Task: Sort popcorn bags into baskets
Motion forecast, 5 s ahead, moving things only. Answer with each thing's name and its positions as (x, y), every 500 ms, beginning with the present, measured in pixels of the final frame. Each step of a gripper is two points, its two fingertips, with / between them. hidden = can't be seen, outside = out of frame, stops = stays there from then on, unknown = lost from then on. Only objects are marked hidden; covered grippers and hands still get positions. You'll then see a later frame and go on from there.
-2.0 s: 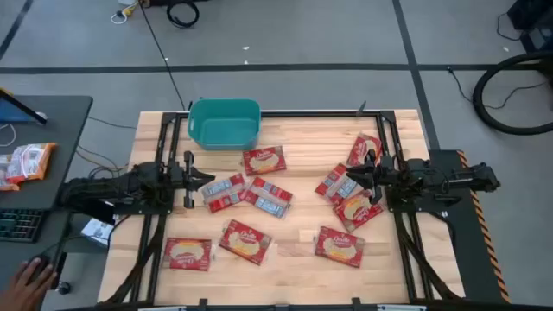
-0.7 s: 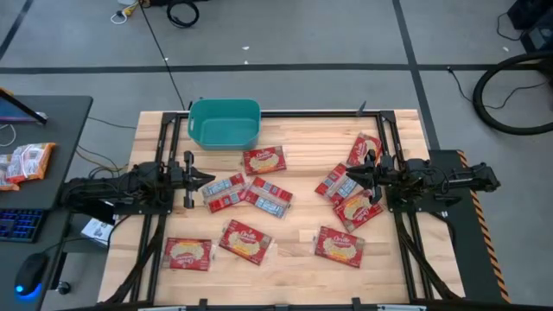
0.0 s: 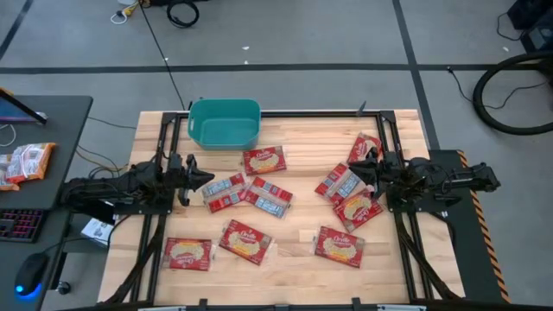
red and blue popcorn bag: (268, 197) (268, 197) (268, 197) (268, 197) (268, 197) (268, 197) (268, 197) (268, 197) (268, 197) (264, 185) (259, 173)
robot's left gripper: (215, 176)/(215, 177) (210, 167)/(209, 168) (211, 163)/(211, 164) (221, 149)/(221, 150) (226, 156)/(227, 158) (219, 180)/(221, 187) (241, 185)/(242, 196) (250, 192)/(247, 202) (249, 191)/(247, 199) (248, 197)/(248, 198) (250, 184)/(250, 184)
robot's right gripper: (349, 165)/(349, 162) (357, 147)/(358, 144) (348, 147)/(348, 144) (321, 158)/(322, 154) (296, 165)/(297, 160) (280, 178)/(280, 173) (281, 179)/(282, 172) stops

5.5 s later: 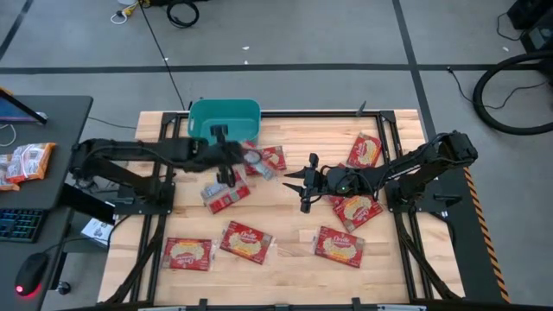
red and blue popcorn bag: (255, 161) (248, 146) (241, 131) (235, 121) (234, 127) (233, 133) stops
robot's left gripper: (237, 147)/(237, 147) (226, 117)/(226, 117) (212, 99)/(212, 99) (214, 108)/(214, 108) (214, 114)/(217, 122) (236, 161)/(238, 170) (249, 160)/(251, 169) (250, 166)/(252, 175) (249, 171)/(250, 179) (248, 173)/(248, 174) (248, 168)/(248, 168)

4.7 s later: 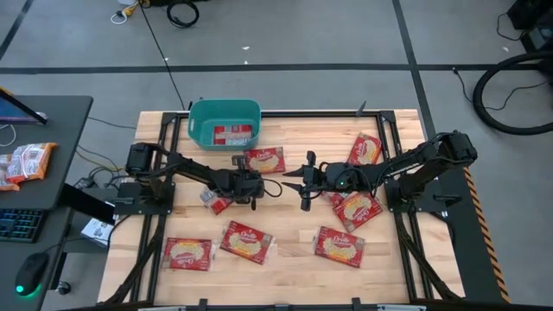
red popcorn bag: (264, 161) (264, 162) (254, 144) (245, 126) (236, 108) (226, 114) (223, 117) (222, 131) stops
robot's left gripper: (248, 173)/(248, 173) (245, 163)/(245, 163) (240, 144)/(240, 144) (229, 115)/(229, 115) (211, 100)/(211, 100) (205, 109)/(205, 109) (208, 116)/(209, 117) (212, 133)/(216, 140) (216, 173)/(218, 180) (211, 190)/(211, 202) (201, 196)/(199, 206)

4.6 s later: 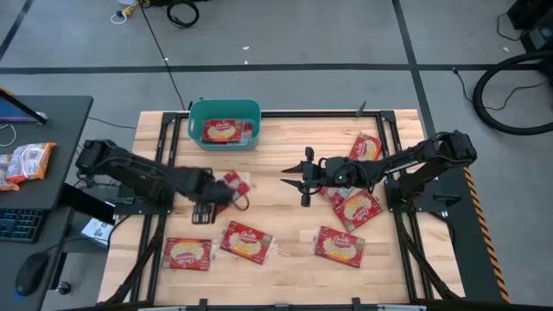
red and blue popcorn bag: (225, 192) (225, 192) (225, 192) (225, 191) (227, 188) (225, 171) (219, 139) (223, 119) (230, 122) (229, 132) (230, 132)
robot's left gripper: (206, 194)/(206, 206) (200, 197)/(199, 206) (199, 194)/(196, 202) (199, 194)/(198, 199) (199, 194)/(199, 194) (208, 161)/(208, 161) (212, 122)/(212, 122) (222, 102)/(222, 102) (223, 109)/(223, 109) (210, 111)/(211, 121) (240, 119)/(242, 127)

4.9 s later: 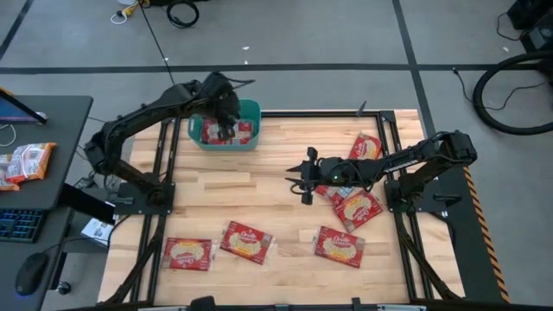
red and blue popcorn bag: (339, 185) (339, 185) (339, 185) (339, 185) (339, 185) (339, 185) (339, 184) (340, 182) (333, 178) (311, 175) (282, 170)
robot's left gripper: (235, 116)/(238, 124) (257, 132)/(259, 140) (253, 144)/(255, 152) (252, 140)/(254, 148) (252, 140)/(255, 147) (252, 140)/(255, 147) (252, 140)/(255, 147) (254, 137)/(256, 145) (251, 146)/(253, 154) (238, 153)/(239, 161) (231, 158)/(232, 167)
robot's right gripper: (286, 178)/(287, 170) (298, 185)/(299, 178) (303, 193)/(306, 185) (318, 200)/(320, 190) (322, 198)/(323, 190) (317, 196)/(319, 187) (322, 200)/(326, 189) (329, 197)/(331, 190) (324, 192)/(325, 192) (298, 180)/(298, 179) (275, 169)/(275, 168)

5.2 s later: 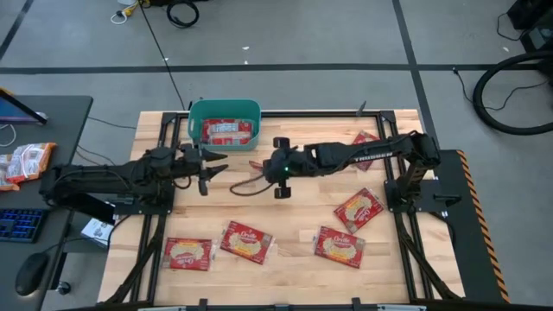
red and blue popcorn bag: (270, 168) (252, 153) (234, 138) (220, 127) (223, 129) stops
robot's left gripper: (228, 157)/(229, 165) (217, 155)/(219, 164) (213, 152)/(214, 161) (213, 153)/(215, 161) (214, 154)/(216, 163) (214, 155)/(216, 163) (214, 153)/(216, 161) (210, 144)/(213, 153) (214, 141)/(218, 150) (222, 137)/(226, 146) (226, 131)/(230, 139)
robot's right gripper: (264, 168)/(264, 167) (246, 153)/(246, 152) (224, 137)/(224, 137) (215, 123)/(215, 122) (224, 123)/(224, 122) (242, 117)/(244, 114) (262, 114)/(264, 109) (284, 118)/(287, 112) (305, 133)/(307, 127) (318, 160)/(321, 155) (323, 202)/(326, 197)

